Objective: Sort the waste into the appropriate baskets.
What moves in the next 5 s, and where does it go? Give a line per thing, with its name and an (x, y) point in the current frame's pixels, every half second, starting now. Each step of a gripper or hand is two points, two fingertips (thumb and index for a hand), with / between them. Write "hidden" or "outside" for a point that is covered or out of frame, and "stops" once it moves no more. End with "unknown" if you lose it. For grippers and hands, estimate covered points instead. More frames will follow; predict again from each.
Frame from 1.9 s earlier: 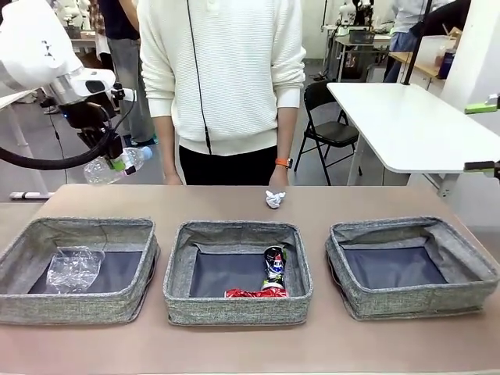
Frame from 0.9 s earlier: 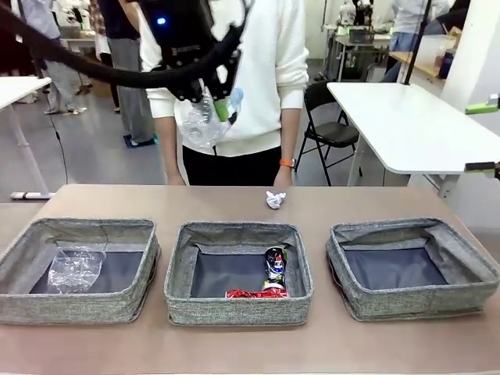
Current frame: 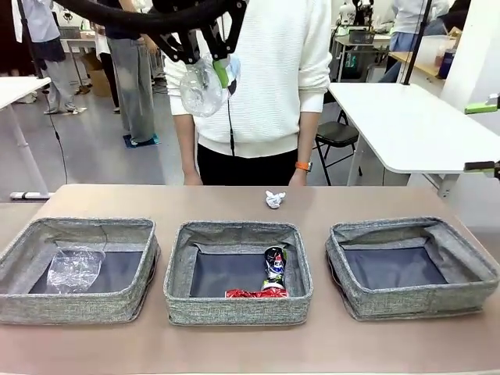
clear plastic bottle with blue cap: (208, 85) (207, 84) (207, 84) (207, 85) (207, 86) (95, 153) (47, 203) (55, 209) (77, 230) (100, 273) (102, 273)
clear crushed plastic cup: (74, 270) (74, 270) (74, 270) (74, 270) (74, 270) (74, 270) (74, 270) (74, 270) (66, 272) (49, 274) (50, 274)
hand on the left: (202, 196)/(196, 207) (207, 195)/(201, 205) (203, 187)/(196, 199) (174, 171)/(160, 184) (160, 176)/(131, 191) (158, 176)/(127, 192) (157, 175)/(126, 192) (157, 176)/(126, 194) (157, 177)/(127, 195) (163, 178)/(136, 195) (195, 183)/(181, 196)
hand on the right: (287, 195)/(292, 207) (292, 196)/(297, 208) (295, 197)/(300, 209) (296, 198)/(301, 209) (297, 198)/(302, 209) (298, 198)/(302, 209) (297, 198)/(302, 209) (296, 198)/(301, 209) (296, 198)/(300, 209) (292, 197)/(297, 208) (282, 196)/(286, 207)
robot's left gripper: (223, 85)/(209, 87) (223, 84)/(209, 86) (223, 84)/(209, 86) (223, 84)/(209, 86) (223, 84)/(209, 86) (124, 145)/(112, 145) (41, 216)/(30, 219) (78, 202)/(62, 209) (83, 200)/(56, 212) (93, 186)/(53, 208) (59, 105)/(60, 152)

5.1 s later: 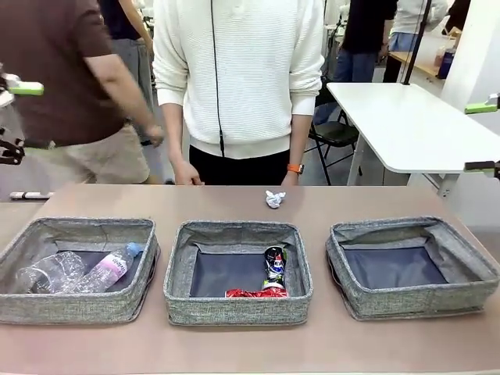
hand on the left: (201, 184)/(191, 196) (191, 193)/(185, 204) (191, 195)/(185, 205) (197, 194)/(191, 205) (206, 192)/(199, 203) stops
hand on the right: (280, 196)/(284, 207) (275, 194)/(279, 205) (276, 193)/(280, 205) (275, 182)/(281, 197) (269, 156)/(277, 177) (267, 151)/(276, 173) (266, 150)/(276, 173) (265, 150)/(276, 173) (262, 147)/(273, 171) stops
robot's left gripper: (36, 90)/(50, 141) outside/(18, 119) outside/(26, 121) stops
robot's right gripper: (463, 164)/(464, 111) (463, 164)/(464, 111) (463, 164)/(464, 111) (463, 164)/(464, 111) (463, 164)/(464, 111) (463, 164)/(464, 111) (422, 174)/(412, 128) (343, 190)/(316, 166) (341, 191)/(310, 177) (303, 199)/(276, 191) (288, 210)/(262, 202)

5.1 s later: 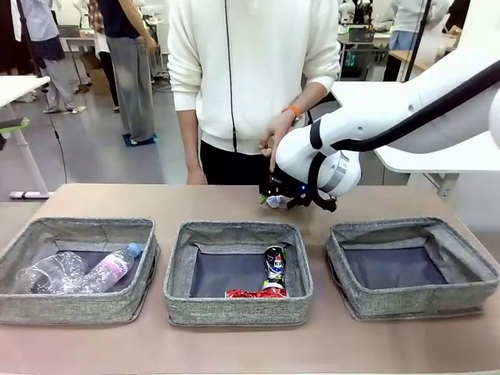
crumpled white paper: (274, 199) (274, 199) (274, 199) (273, 199) (275, 198) (289, 199) (317, 202) (315, 190) (264, 150) (239, 107) (251, 78)
hand on the left: (206, 191)/(198, 202) (206, 191)/(198, 202) (206, 191)/(198, 202) (206, 191)/(198, 202) (206, 192)/(198, 202) (203, 193)/(196, 204) (196, 194)/(189, 205) (191, 196)/(185, 207) (191, 196)/(185, 207) (197, 195)/(191, 206) (209, 195)/(203, 205)
hand on the right: (261, 148)/(272, 172) (261, 148)/(271, 172) (261, 148)/(270, 172) (262, 148)/(270, 172) (263, 150)/(272, 174) (266, 159)/(275, 180) (274, 179)/(281, 194) (279, 191)/(285, 202) (280, 191)/(285, 203) (284, 193)/(289, 205) (293, 195)/(298, 207)
robot's right gripper: (286, 210)/(261, 202) (282, 206)/(258, 196) (271, 202)/(263, 199) (271, 198)/(270, 198) (277, 197)/(276, 197) (293, 199)/(291, 199) (334, 189)/(332, 188) (326, 189)/(325, 188) (253, 130)/(250, 130) (232, 89)/(229, 88) (246, 49)/(243, 49)

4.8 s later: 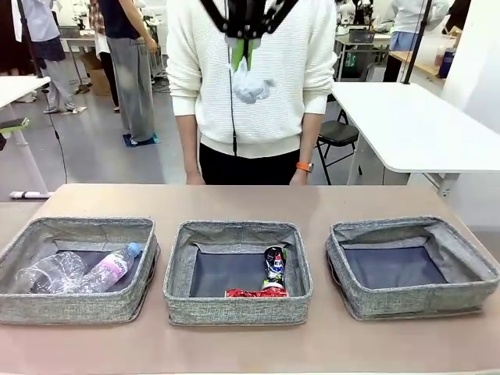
crumpled white paper: (251, 84) (252, 67) (253, 69) (253, 69) (253, 69) (296, 88) (368, 120) (440, 152) (449, 205) (424, 224) (403, 263)
hand on the left: (205, 195)/(198, 205) (215, 195)/(209, 205) (215, 195)/(209, 205) (213, 195)/(207, 206) stops
hand on the right: (289, 195)/(294, 206) (299, 196)/(304, 208) (299, 197)/(304, 209) (298, 197)/(303, 209) (319, 177)/(324, 192) (331, 171)/(341, 187) (339, 173)/(356, 189) (347, 175)/(371, 192) (349, 175)/(376, 191) stops
robot's right gripper: (243, 68)/(240, 68) (243, 48)/(240, 47) (244, 49)/(241, 49) (244, 49)/(241, 49) (244, 49)/(241, 49) (244, 49)/(241, 49) (255, 50)/(252, 50) (427, 114)/(424, 114) (452, 196)/(450, 195) (439, 208)/(421, 201) (453, 206)/(412, 190)

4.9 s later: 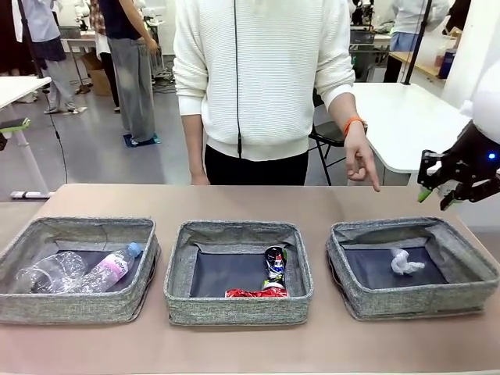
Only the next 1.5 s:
hand on the left: (210, 195)/(204, 205) (209, 195)/(202, 205) (197, 195)/(191, 206) (189, 196)/(183, 207)
hand on the right: (351, 173)/(378, 191) (344, 171)/(368, 187) (286, 187)/(294, 198) (282, 193)/(287, 205)
robot's right gripper: (450, 207)/(413, 192) (431, 202)/(395, 180) (395, 132)/(378, 75) (440, 119)/(440, 55)

